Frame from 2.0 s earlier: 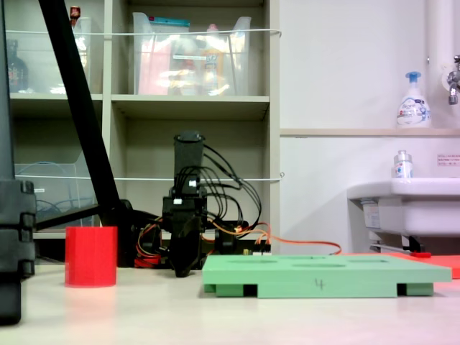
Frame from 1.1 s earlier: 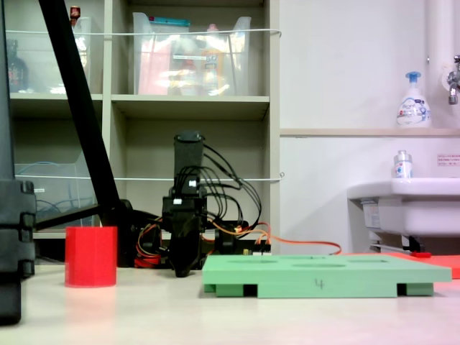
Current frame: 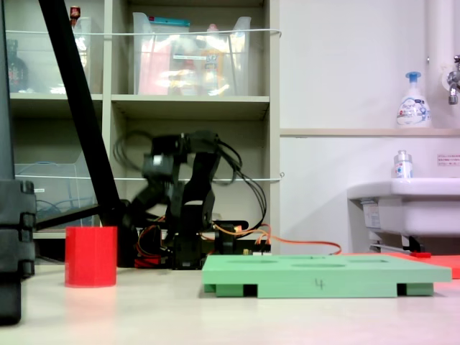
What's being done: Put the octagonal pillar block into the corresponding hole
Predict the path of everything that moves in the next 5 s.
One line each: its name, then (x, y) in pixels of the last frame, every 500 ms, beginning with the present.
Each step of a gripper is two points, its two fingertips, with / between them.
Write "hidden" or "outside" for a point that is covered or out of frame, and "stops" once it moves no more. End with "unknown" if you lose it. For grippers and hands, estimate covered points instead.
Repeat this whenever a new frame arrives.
red octagonal pillar block: (91, 257) (91, 257) (91, 257) (91, 257) (91, 256) (90, 249) (104, 228) (187, 215) (233, 224) (246, 227) (253, 232)
black robot gripper: (126, 224)/(168, 244) (85, 178)/(152, 209) (67, 198)/(142, 225) (49, 214)/(127, 245) (43, 232)/(119, 260) (60, 236)/(121, 248) (84, 215)/(142, 224) (166, 204)/(221, 210) (211, 210)/(267, 218) (222, 214)/(280, 220) (229, 218)/(287, 226)

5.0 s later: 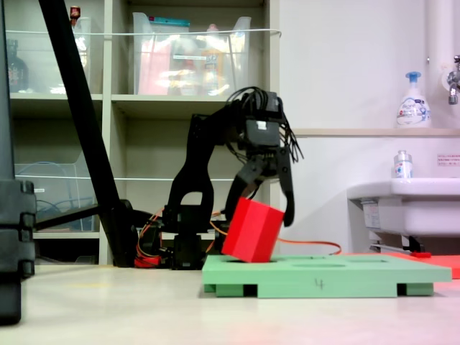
red octagonal pillar block: (253, 232) (257, 237) (258, 237) (261, 237) (261, 237) (259, 242) (258, 245) (255, 250) (252, 255) stops
black robot gripper: (229, 218)/(287, 226) (234, 225)/(292, 231) (235, 226)/(293, 232) (237, 225)/(294, 232) (237, 226)/(294, 233) (234, 229)/(292, 240) (227, 220)/(285, 234) (231, 160)/(263, 166) (236, 101)/(241, 98) (212, 185)/(217, 185) (188, 270)/(192, 271)

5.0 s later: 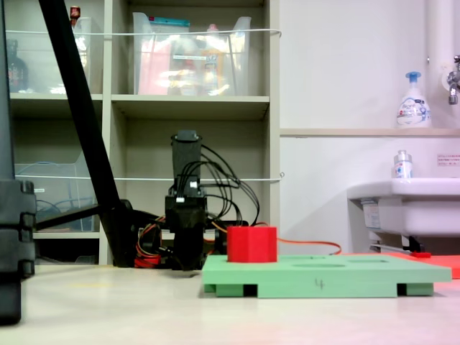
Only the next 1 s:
black robot gripper: (188, 270)/(192, 271) (177, 272)/(181, 273) (167, 275)/(171, 275)

